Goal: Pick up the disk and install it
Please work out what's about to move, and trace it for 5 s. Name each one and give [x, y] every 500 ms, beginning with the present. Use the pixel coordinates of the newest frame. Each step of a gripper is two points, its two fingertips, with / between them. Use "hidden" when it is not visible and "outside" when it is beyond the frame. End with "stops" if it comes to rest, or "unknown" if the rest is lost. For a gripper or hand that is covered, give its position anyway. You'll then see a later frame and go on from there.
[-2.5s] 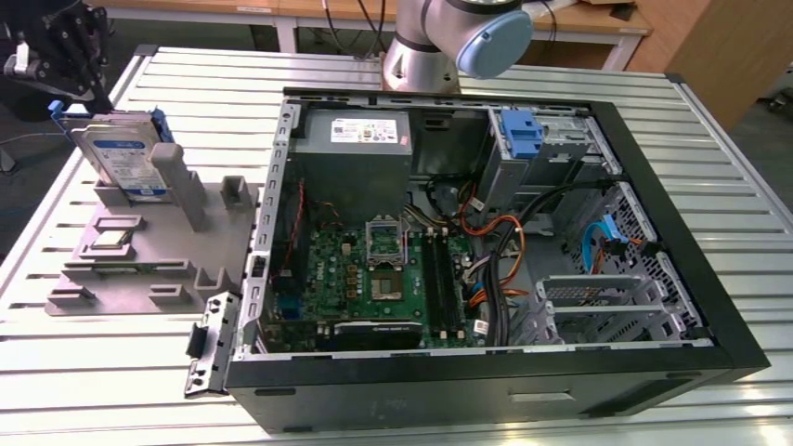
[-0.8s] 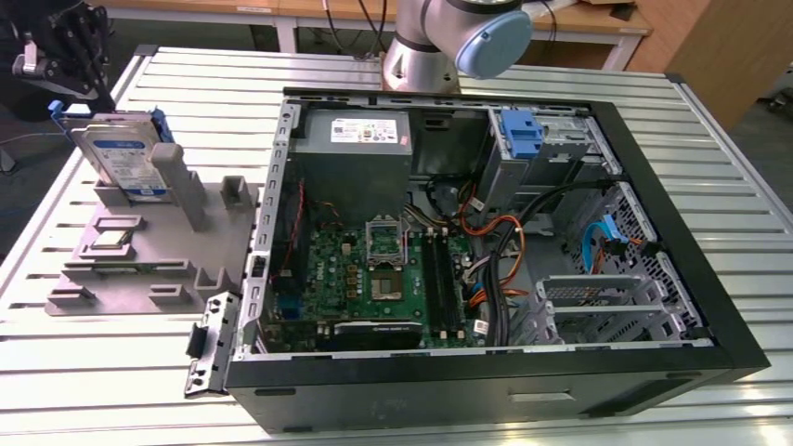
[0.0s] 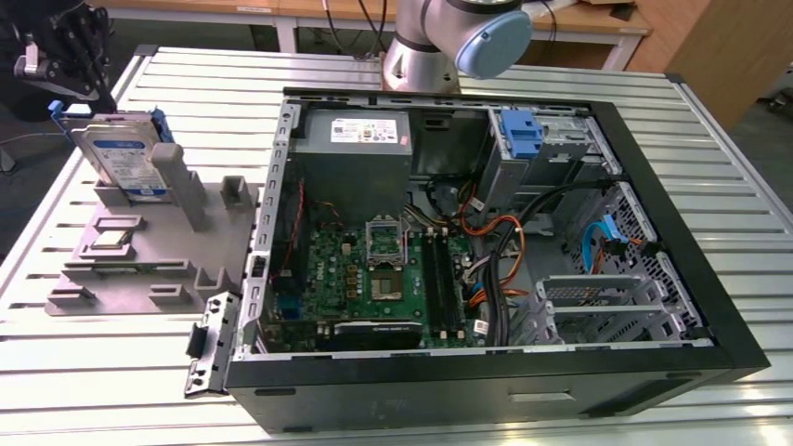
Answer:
gripper: [106, 112]/[106, 112] [106, 112]/[106, 112] [107, 111]/[106, 112] [111, 104]/[102, 119] [114, 97]/[97, 124] [115, 94]/[95, 125] [118, 100]/[98, 131] [122, 106]/[103, 137] [125, 112]/[106, 143] [126, 115]/[108, 146] [128, 117]/[110, 148]

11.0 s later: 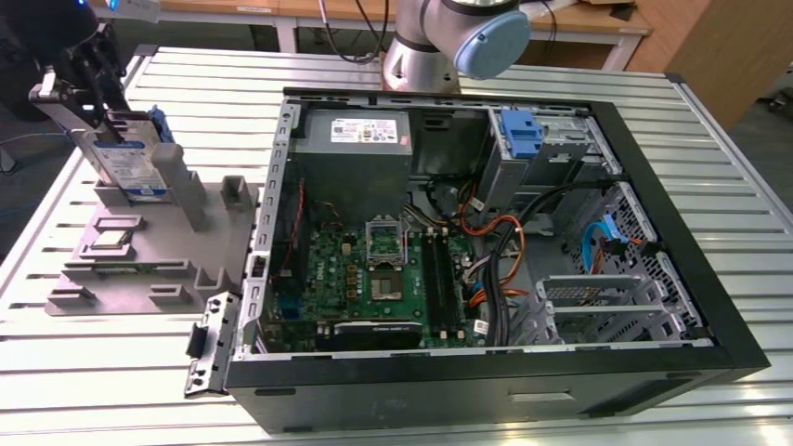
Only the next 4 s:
gripper: [125, 120]/[113, 143] [124, 124]/[116, 139] [123, 124]/[116, 139] [123, 124]/[116, 138] [123, 124]/[116, 138] [121, 122]/[113, 136] [115, 113]/[108, 127] stops

